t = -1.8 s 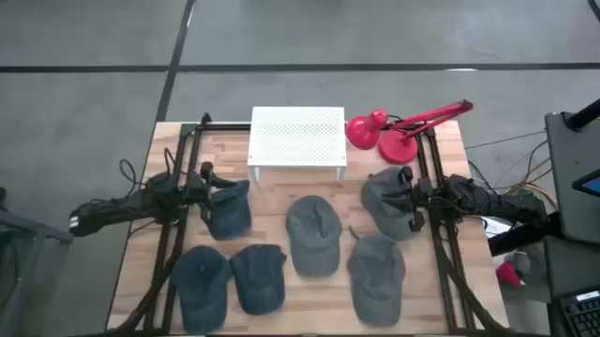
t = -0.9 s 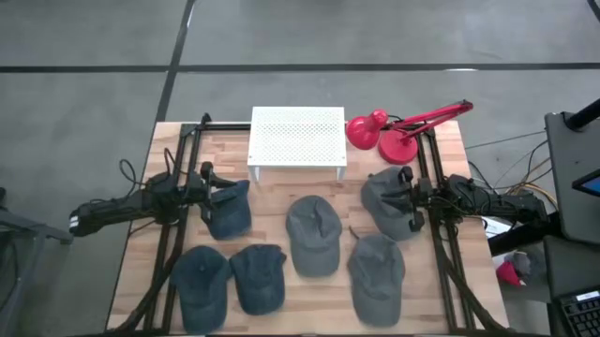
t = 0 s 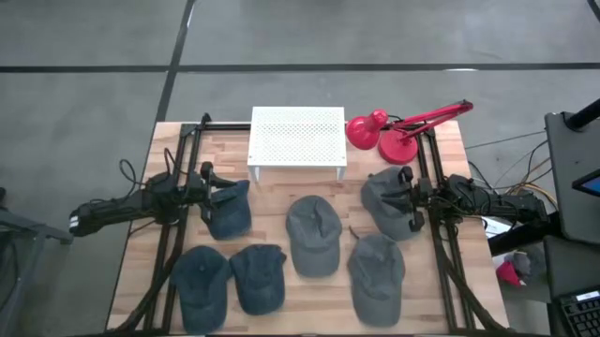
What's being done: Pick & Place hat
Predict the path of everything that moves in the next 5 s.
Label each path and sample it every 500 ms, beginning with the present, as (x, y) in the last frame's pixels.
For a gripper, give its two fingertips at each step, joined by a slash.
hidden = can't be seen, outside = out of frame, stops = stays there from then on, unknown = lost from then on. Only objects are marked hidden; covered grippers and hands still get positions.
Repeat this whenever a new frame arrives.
robot's left gripper: (238, 186)/(238, 198) (238, 186)/(238, 198) (238, 186)/(238, 197) (229, 174)/(226, 183) (230, 172)/(227, 180) (241, 177)/(245, 183) (224, 173)/(233, 174) (233, 173)/(242, 171) (236, 193)/(247, 191) (221, 200)/(233, 198) (221, 204)/(233, 203)

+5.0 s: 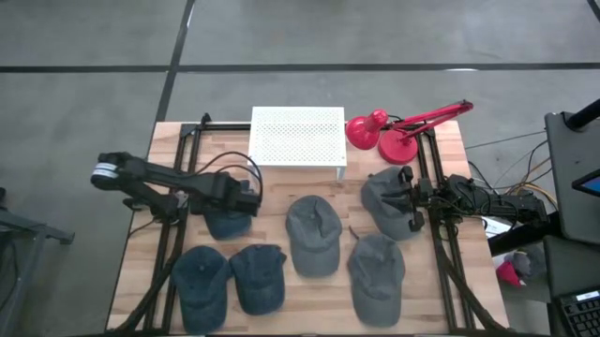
dark blue baseball cap: (225, 209) (225, 209) (226, 209) (229, 209) (229, 208) (229, 203) (223, 187) (217, 170) (240, 154) (273, 133) (296, 128)
robot's left gripper: (221, 204)/(233, 203) (214, 207)/(227, 204) (216, 209)/(228, 206) (221, 214)/(232, 211) (226, 211)/(227, 211) (230, 206)/(230, 206) (216, 200)/(216, 200) (213, 169)/(213, 169) (236, 152)/(236, 152) (270, 132)/(270, 132) (303, 122)/(303, 122)

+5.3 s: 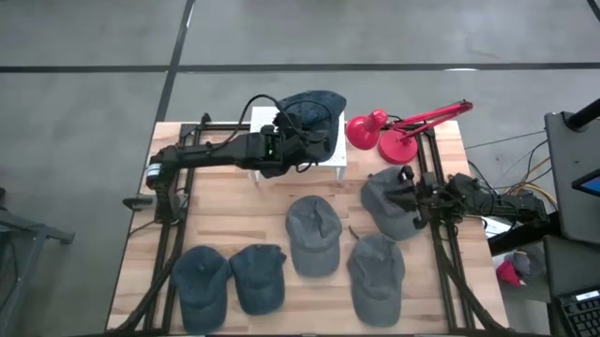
dark blue baseball cap: (310, 124) (313, 130) (315, 135) (317, 143) (318, 149) (318, 151) (317, 153) (316, 147) (320, 138) stops
robot's left gripper: (306, 124)/(306, 124) (306, 125)/(306, 125) (309, 133)/(309, 133) (307, 142)/(307, 142) (314, 152)/(314, 153) (323, 157)/(324, 157) (324, 159)/(325, 160) (317, 150)/(322, 155) (293, 145)/(300, 152) (282, 156)/(290, 163) (271, 161)/(279, 167)
robot's right gripper: (385, 196)/(384, 193) (385, 179)/(384, 174) (358, 169)/(358, 153) (339, 160)/(337, 140) (331, 158)/(328, 138) (330, 155)/(328, 140) (329, 148)/(329, 147) (332, 141)/(332, 141) (334, 131)/(334, 131) (330, 127)/(330, 127) (328, 129)/(328, 129)

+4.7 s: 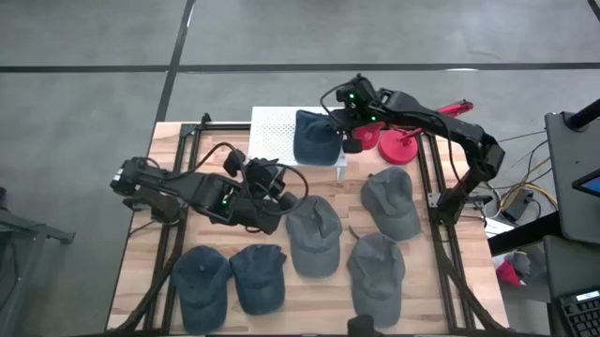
robot's left gripper: (277, 159)/(285, 166) (268, 160)/(276, 166) (265, 160)/(273, 165) (264, 160)/(272, 165) (266, 162)/(273, 168) (263, 192)/(269, 199) (240, 221)/(247, 226) (221, 245)/(228, 250) (205, 270)/(213, 274) (212, 279)/(220, 283) (213, 283)/(221, 286)
robot's right gripper: (329, 128)/(329, 128) (329, 127)/(329, 127) (333, 128)/(332, 125) (336, 131)/(334, 123) (341, 127)/(339, 114) (356, 133)/(355, 119) (369, 146)/(368, 132) (372, 163)/(370, 150) (373, 165)/(372, 153) (373, 163)/(372, 150) (373, 168)/(372, 155)

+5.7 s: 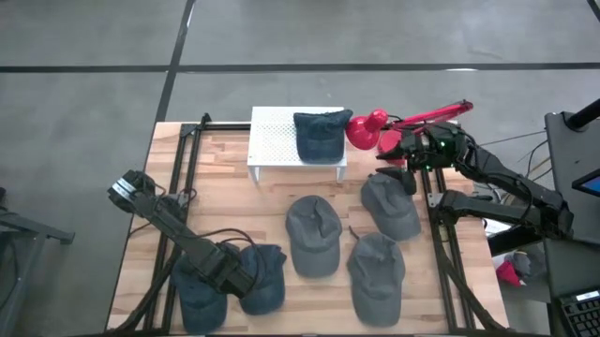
dark blue baseball cap: (202, 288) (202, 288) (202, 288) (202, 288) (202, 288) (202, 288) (202, 289) (203, 291) (202, 288) (198, 281) (204, 273)
robot's left gripper: (213, 283)/(221, 287) (213, 283)/(221, 287) (213, 284)/(221, 287) (210, 281)/(219, 284) (214, 281)/(222, 284) (212, 279)/(225, 283) (215, 288)/(229, 291) (220, 292)/(225, 294) (222, 287)/(223, 287) (219, 276)/(219, 276) (227, 267)/(227, 267)
robot's right gripper: (375, 171)/(375, 160) (372, 200)/(367, 188) (375, 183)/(375, 172) (377, 181)/(378, 171) stops

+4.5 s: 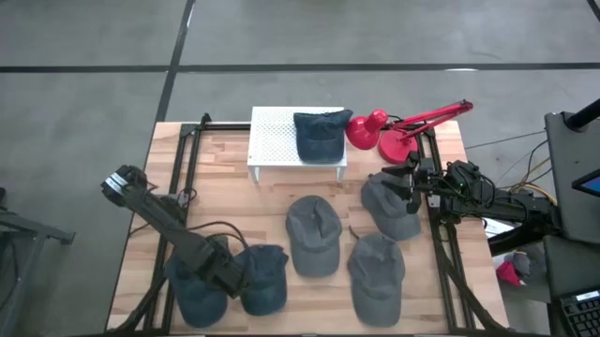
dark blue baseball cap: (198, 281) (204, 273) (230, 253) (260, 228) (271, 215) (283, 202) (293, 197) (297, 200) stops
robot's left gripper: (219, 276)/(219, 276) (227, 267)/(227, 267) (250, 248)/(250, 248) (276, 228)/(276, 228) (294, 208)/(294, 208) (301, 198)/(301, 198) (304, 205)/(304, 205) (303, 213)/(303, 213) stops
robot's right gripper: (381, 182)/(381, 171) (381, 183)/(381, 172) (377, 184)/(377, 173) (373, 184)/(374, 174) (373, 184)/(373, 174) (374, 187)/(373, 176) (367, 181)/(365, 168) (346, 185)/(343, 170) (332, 185)/(327, 168) (322, 195)/(314, 175) (318, 200)/(311, 185)

